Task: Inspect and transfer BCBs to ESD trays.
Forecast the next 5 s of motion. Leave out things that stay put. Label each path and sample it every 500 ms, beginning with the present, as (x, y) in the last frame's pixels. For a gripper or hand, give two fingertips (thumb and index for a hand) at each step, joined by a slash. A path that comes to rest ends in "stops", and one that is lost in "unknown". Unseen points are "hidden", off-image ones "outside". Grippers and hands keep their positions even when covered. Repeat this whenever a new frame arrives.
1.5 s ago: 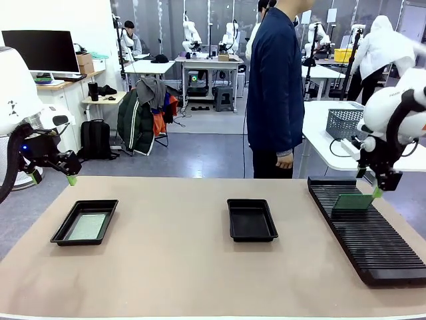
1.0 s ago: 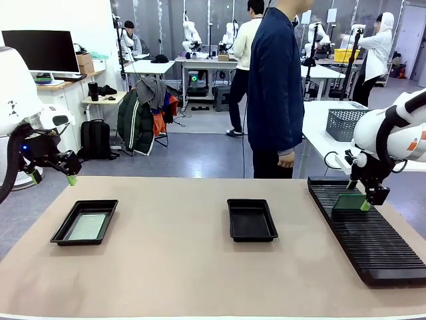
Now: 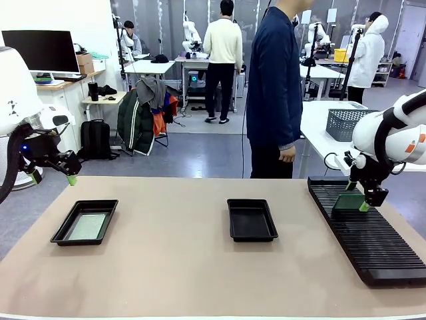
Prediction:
green circuit board: (353, 203) (353, 203) (353, 203) (353, 203) (353, 202) (353, 202) (375, 168) (397, 134) (412, 109) (401, 118) (367, 137)
human hand: (294, 161)/(290, 162) (293, 160)/(289, 162) (292, 160)/(288, 161) (291, 159)/(287, 160) (291, 158)/(287, 160) (290, 157)/(287, 159) (292, 160)/(288, 161) (293, 162)/(290, 163) (294, 165)/(291, 166) (296, 168)/(292, 170) (296, 170)/(292, 171)
robot's right gripper: (350, 191)/(362, 210) (350, 192)/(362, 210) (355, 196)/(361, 206) (357, 201)/(358, 203) (357, 200)/(357, 201) (356, 200)/(356, 200) (364, 187)/(364, 188) (406, 132)/(406, 132) (423, 104)/(424, 105) (421, 107)/(422, 107) (356, 144)/(356, 144)

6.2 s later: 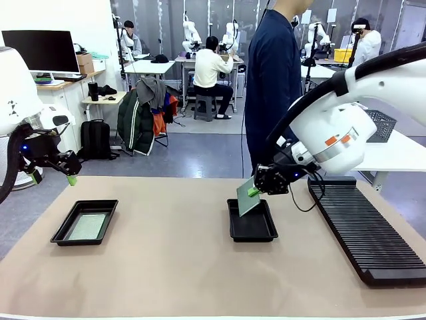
green circuit board: (248, 195) (247, 202) (245, 208) (244, 213) (244, 216) (245, 220) (248, 225) stops
robot's right gripper: (250, 195)/(249, 195) (247, 209)/(246, 208) (245, 211)/(244, 211) (245, 211)/(244, 211) (245, 211)/(244, 210) (252, 216)/(241, 208) (269, 214)/(248, 205) (293, 204)/(265, 201) stops

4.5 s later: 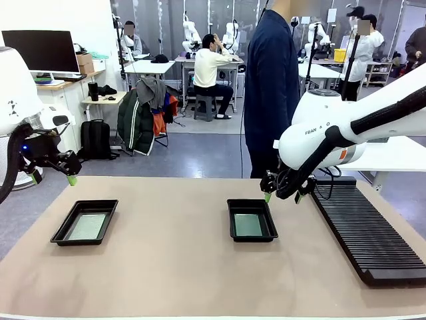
robot's left gripper: (72, 184)/(41, 181) (72, 184)/(41, 181) (72, 184)/(41, 181) (118, 187)/(87, 186) (200, 198)/(168, 198) (236, 202)/(207, 200) (246, 207)/(219, 205) (242, 213)/(215, 211) (243, 214)/(216, 213) (242, 214)/(217, 213) (238, 216)/(219, 215)
robot's right gripper: (295, 202)/(268, 200) (295, 202)/(268, 200) (295, 202)/(268, 200) (304, 200)/(278, 191) (341, 199)/(321, 179) (354, 202)/(336, 182) stops

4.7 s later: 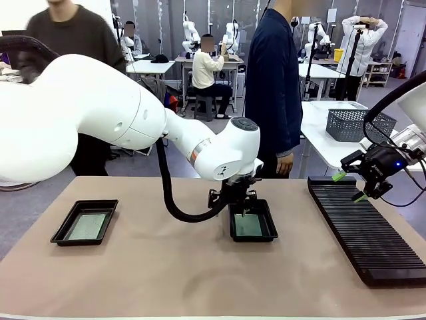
green circuit board: (248, 225) (248, 225) (248, 225) (247, 224) (247, 224) (247, 224) (236, 222) (220, 219) (192, 217) (164, 220) (150, 224)
black plastic tray: (252, 220) (252, 220) (252, 220) (251, 220) (251, 219) (251, 219) (239, 218) (218, 214) (187, 212) (159, 214) (145, 218)
robot's left gripper: (241, 215)/(218, 214) (237, 216)/(221, 216) (235, 216)/(226, 216) (230, 216)/(229, 216) (230, 215)/(229, 215) (230, 215)/(230, 215) (221, 211)/(220, 211) (202, 207)/(201, 207) (172, 203)/(171, 203) (142, 208)/(141, 208) (129, 211)/(128, 211)

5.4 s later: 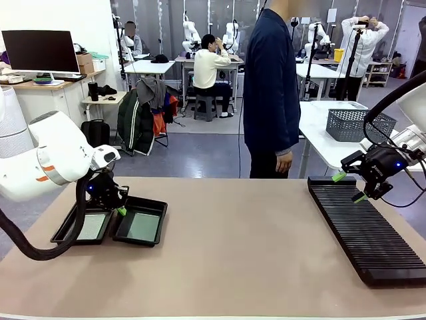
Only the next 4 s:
human hand: (290, 169)/(284, 172) (290, 165)/(284, 169) (289, 162)/(283, 166) (288, 159)/(282, 163) stops
robot's left gripper: (123, 213)/(122, 213) (120, 216)/(119, 217) (117, 217)/(116, 217) (122, 218)/(112, 217) (130, 213)/(106, 211) (135, 198)/(106, 195) (133, 182)/(103, 178) stops

